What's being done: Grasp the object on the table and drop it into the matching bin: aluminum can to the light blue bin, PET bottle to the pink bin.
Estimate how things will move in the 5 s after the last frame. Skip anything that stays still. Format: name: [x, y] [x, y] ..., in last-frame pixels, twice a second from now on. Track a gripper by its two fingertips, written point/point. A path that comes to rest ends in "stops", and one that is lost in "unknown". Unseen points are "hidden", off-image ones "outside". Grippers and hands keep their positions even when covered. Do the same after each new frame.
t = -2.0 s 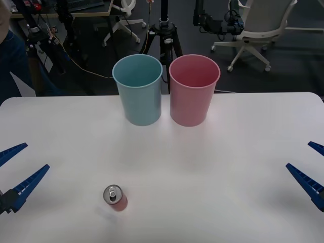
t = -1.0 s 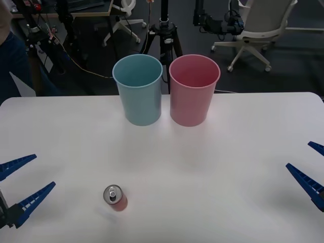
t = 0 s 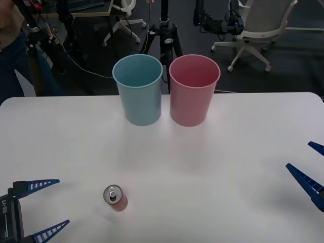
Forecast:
red aluminum can: [115, 198] [115, 198] [115, 198] [115, 198] [115, 198] [111, 195] [105, 190] [98, 185] [82, 170] [82, 142] [78, 109]
left gripper: [59, 181]/[69, 221] [73, 182]/[83, 221] [89, 183]/[100, 220] [106, 182]/[118, 218] [115, 179]/[126, 213] [114, 177]/[125, 206] [109, 176]/[118, 197] [103, 175]/[110, 188] [89, 160]/[96, 171] [90, 133]/[97, 144] [87, 99]/[94, 111]

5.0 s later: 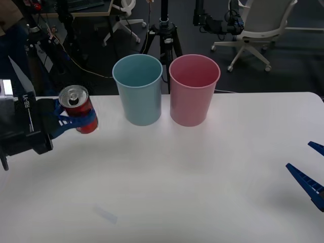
red aluminum can: [78, 109] [88, 76] [106, 47] [120, 40] [130, 41] [134, 59] [135, 95] hidden hidden hidden hidden
left gripper: [87, 99]/[94, 111] [95, 66]/[104, 77] [111, 36]/[120, 47] [123, 30]/[132, 39] [133, 32]/[142, 41] [135, 31]/[148, 43] [132, 28]/[153, 46] [132, 27]/[154, 46] [126, 30]/[146, 50] [107, 39]/[123, 62] [89, 55]/[104, 79]

